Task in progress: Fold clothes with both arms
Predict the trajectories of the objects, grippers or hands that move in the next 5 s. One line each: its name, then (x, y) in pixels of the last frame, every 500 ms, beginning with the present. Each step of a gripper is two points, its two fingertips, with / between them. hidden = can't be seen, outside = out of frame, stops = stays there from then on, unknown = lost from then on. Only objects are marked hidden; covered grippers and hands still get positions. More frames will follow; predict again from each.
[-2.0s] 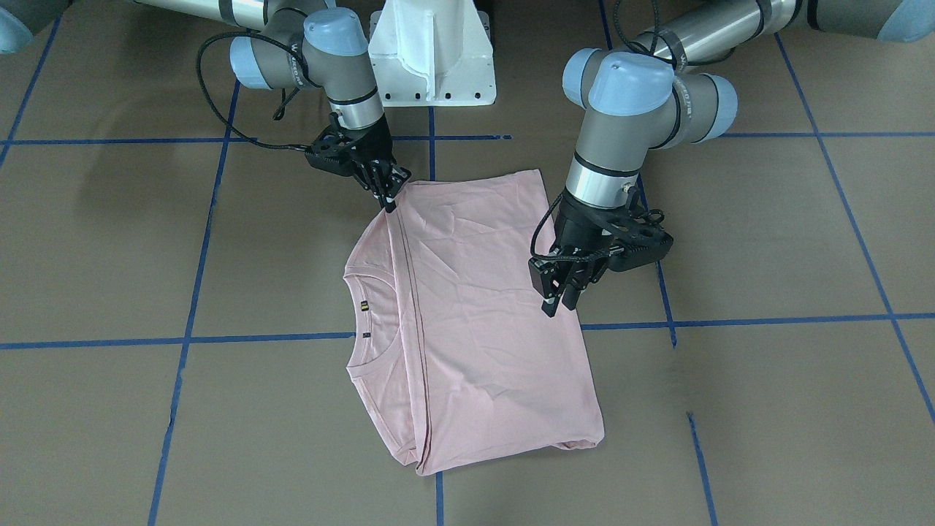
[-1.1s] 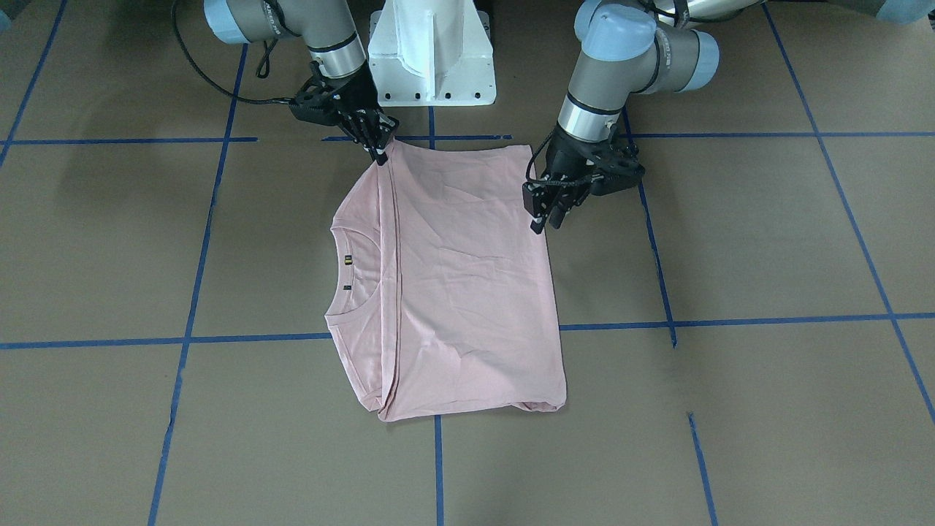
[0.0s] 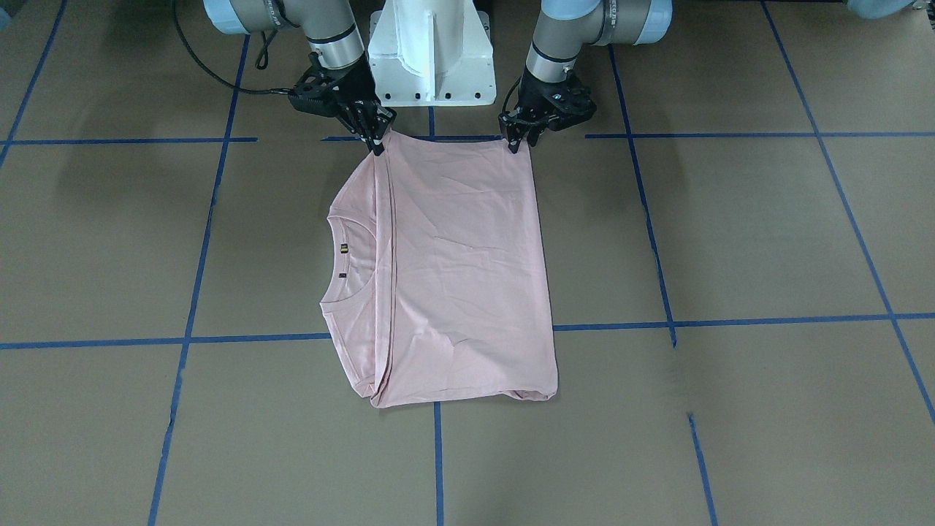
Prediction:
pink T-shirt: (443, 273) (443, 273) (440, 267) (432, 245) (424, 224) (426, 246) (428, 267) (430, 287) stops
robot's left gripper: (530, 147)/(513, 153) (531, 142)/(515, 148) (522, 143)/(521, 143) (513, 128)/(512, 128) (492, 83)/(492, 83) (504, 162)/(503, 162) (522, 234)/(522, 234) (535, 274)/(534, 275) (595, 355)/(579, 357) (631, 329)/(588, 331) (830, 299)/(775, 286)
robot's right gripper: (380, 154)/(378, 154) (380, 154)/(379, 153) (381, 153)/(379, 153) (378, 148)/(376, 148) (352, 118)/(351, 117) (373, 211)/(371, 210) (374, 272)/(372, 271) (370, 303)/(369, 302) (350, 400)/(327, 382) (275, 424)/(232, 397) outside

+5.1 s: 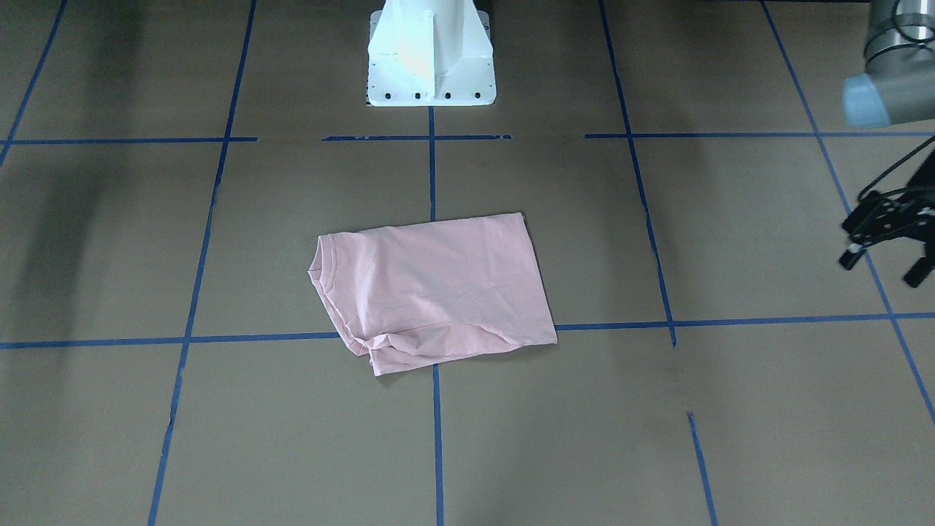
robot's left gripper: (910, 287)/(849, 270) outside outside outside outside/(934, 127) outside outside outside/(921, 147) outside/(917, 155) stops

